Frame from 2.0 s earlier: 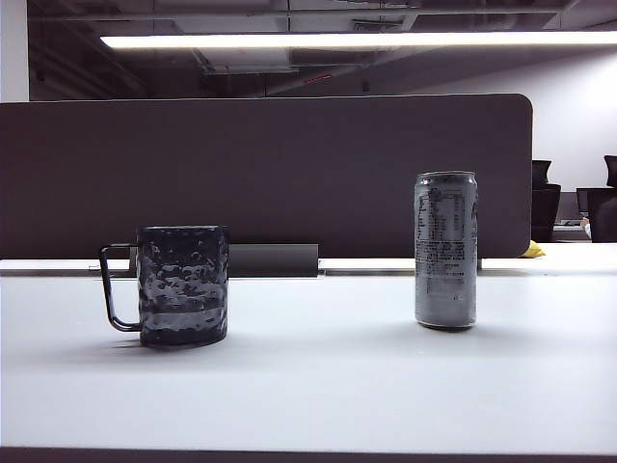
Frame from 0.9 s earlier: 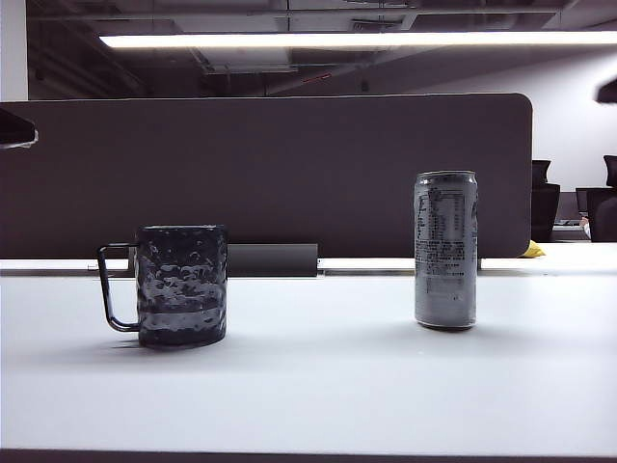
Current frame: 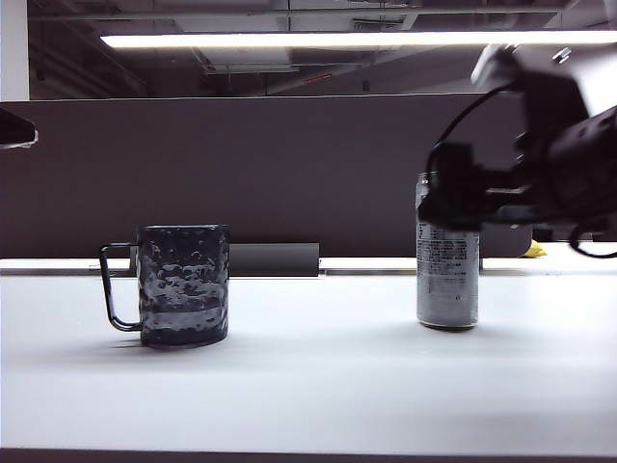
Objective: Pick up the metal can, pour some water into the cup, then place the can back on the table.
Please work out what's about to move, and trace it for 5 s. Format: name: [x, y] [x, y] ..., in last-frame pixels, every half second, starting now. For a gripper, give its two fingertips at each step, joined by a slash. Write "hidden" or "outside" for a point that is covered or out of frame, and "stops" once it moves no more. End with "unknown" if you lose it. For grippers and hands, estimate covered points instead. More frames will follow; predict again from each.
silver metal can: [445, 251] [445, 251] [445, 251] [447, 251] [453, 250] [448, 246] [424, 223] [383, 195] [311, 156] [267, 166] [247, 188]
robot's left gripper: [45, 136]/[45, 136] [45, 136]/[45, 136] [45, 136]/[45, 136] [45, 136]/[45, 136] [45, 136]/[45, 136] [45, 136]/[45, 136] [45, 136]/[45, 136] [44, 136]/[44, 136] [0, 147]/[0, 147] outside outside
robot's right gripper: [418, 212]/[494, 215] [401, 193]/[475, 197] [396, 243]/[469, 243] [409, 242]/[468, 242] [415, 242]/[462, 242] [416, 242]/[458, 242] [401, 242]/[440, 240] [349, 193]/[384, 192] [275, 156]/[306, 148] [231, 171]/[257, 155] [208, 209]/[230, 182]

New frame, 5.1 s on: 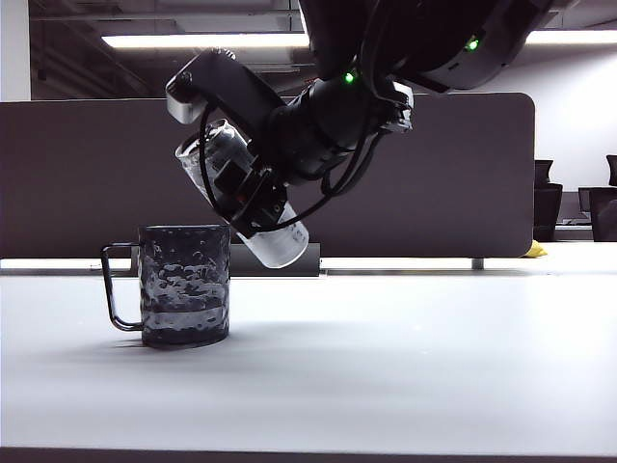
silver metal can: [242, 194] [251, 193] [253, 190] [246, 185] [244, 186] [245, 188] [244, 188] [239, 184] [233, 175] [240, 174] [241, 176]
robot's right gripper: [212, 210]/[233, 182] [227, 214]/[243, 181] [232, 213]/[244, 177] [221, 207]/[231, 169] [222, 211]/[228, 168] [222, 207]/[227, 171] [221, 207]/[223, 170] [220, 202]/[216, 163] [209, 190]/[205, 151] [220, 190]/[215, 151] [216, 194]/[210, 155]

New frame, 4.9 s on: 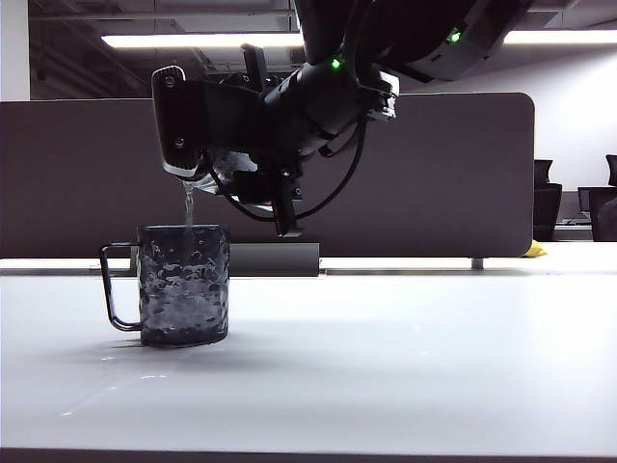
silver metal can: [241, 176] [241, 176] [241, 176] [237, 165] [241, 148] [274, 138] [331, 146] [369, 190] [409, 224] [422, 245] [422, 250]
robot's right gripper: [215, 194]/[210, 155] [215, 193]/[210, 154] [215, 192]/[210, 153] [215, 192]/[209, 153] [217, 167]/[220, 131] [240, 143]/[256, 114] [297, 146]/[319, 130] [335, 182]/[360, 180] [376, 208]/[404, 211] [393, 230]/[422, 229] [387, 242]/[425, 240]

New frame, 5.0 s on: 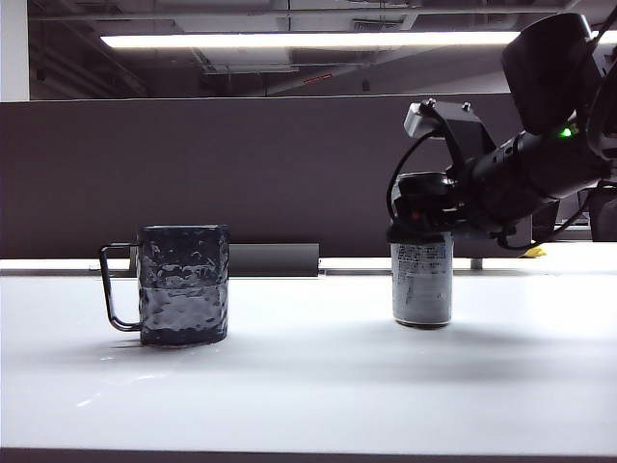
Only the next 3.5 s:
robot's right gripper: [387, 242]/[425, 240] [385, 76]/[446, 85] outside outside outside outside outside outside

